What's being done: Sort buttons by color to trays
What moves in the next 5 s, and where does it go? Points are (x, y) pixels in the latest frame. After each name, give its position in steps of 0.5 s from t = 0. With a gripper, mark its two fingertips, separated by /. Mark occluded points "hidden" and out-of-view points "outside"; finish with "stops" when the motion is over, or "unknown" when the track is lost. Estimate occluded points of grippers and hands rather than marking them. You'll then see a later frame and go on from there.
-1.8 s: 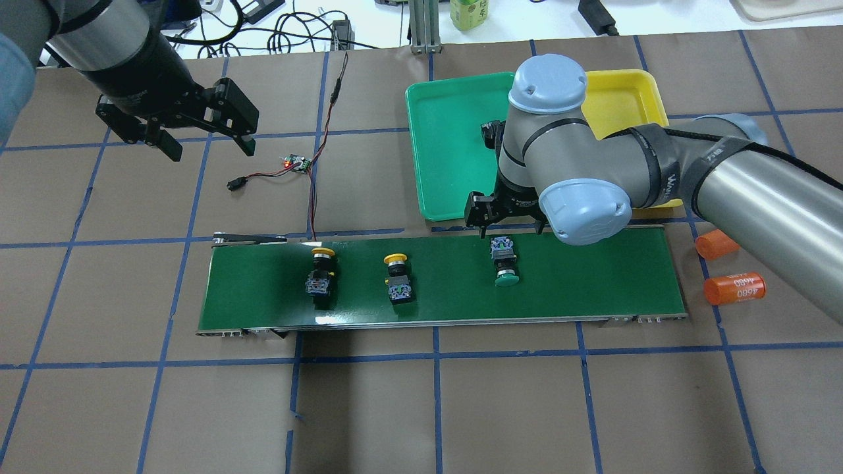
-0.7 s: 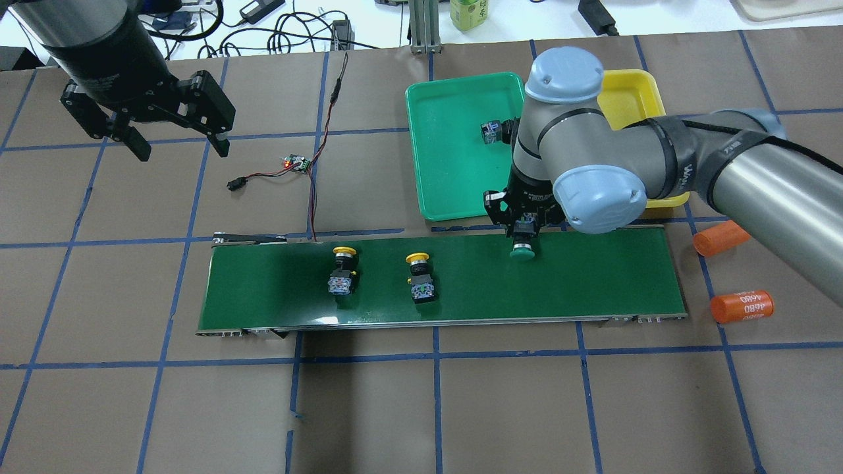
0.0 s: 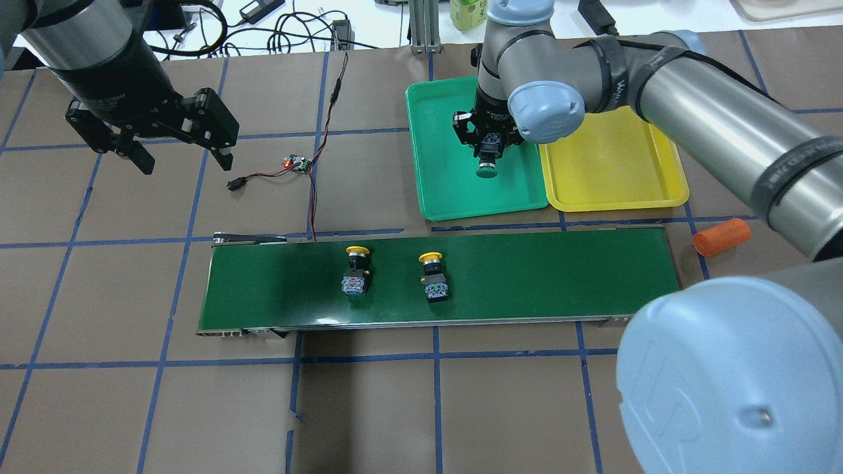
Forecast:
green push button: (489, 155) (468, 162) stops
yellow push button: (433, 276) (444, 275) (455, 275) (465, 275) (478, 275) (488, 274) (499, 274) (507, 273) (517, 239) (546, 181) (589, 146)
yellow push button: (356, 270) (366, 270) (377, 269) (387, 269) (399, 268) (409, 268) (419, 267) (429, 267) (439, 267) (450, 266) (462, 266)
robot's right gripper: (474, 151)/(495, 151) (453, 148)/(494, 149) (477, 144)/(531, 145) (496, 179)/(557, 180) (490, 210)/(548, 211) (484, 237)/(539, 237) (477, 268)/(530, 268) (482, 278)/(529, 278) (494, 259)/(519, 260) (547, 167)/(572, 169) (580, 143)/(601, 146)

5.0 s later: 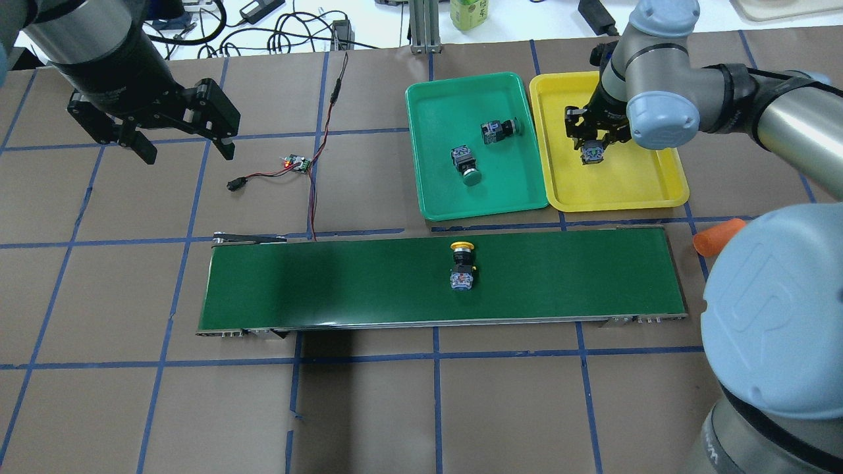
yellow push button: (462, 266) (473, 265) (483, 265) (494, 264) (505, 264) (516, 263) (527, 263) (530, 258) (538, 233) (549, 201) (561, 169)
robot's right gripper: (579, 143)/(601, 146) (572, 132)/(618, 137) (545, 142)/(606, 142) (496, 201)/(556, 199) (498, 237)/(554, 236) (488, 255)/(541, 258) (497, 256)/(545, 260) (520, 256)/(538, 258) (545, 187)/(564, 190) (559, 127)/(576, 129) (556, 126)/(574, 128)

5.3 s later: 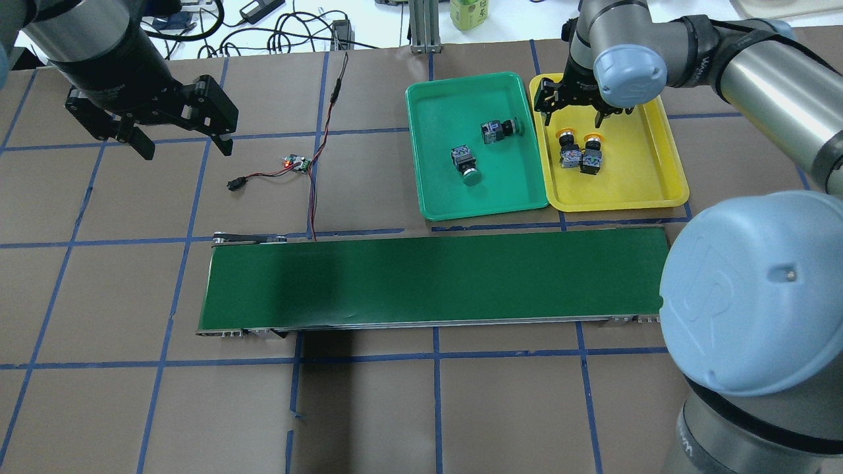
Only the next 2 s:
robot's right gripper: (550, 121)/(594, 123) (561, 103)/(614, 105) (563, 105)/(623, 109) (595, 127)/(668, 131) (606, 157)/(682, 160)

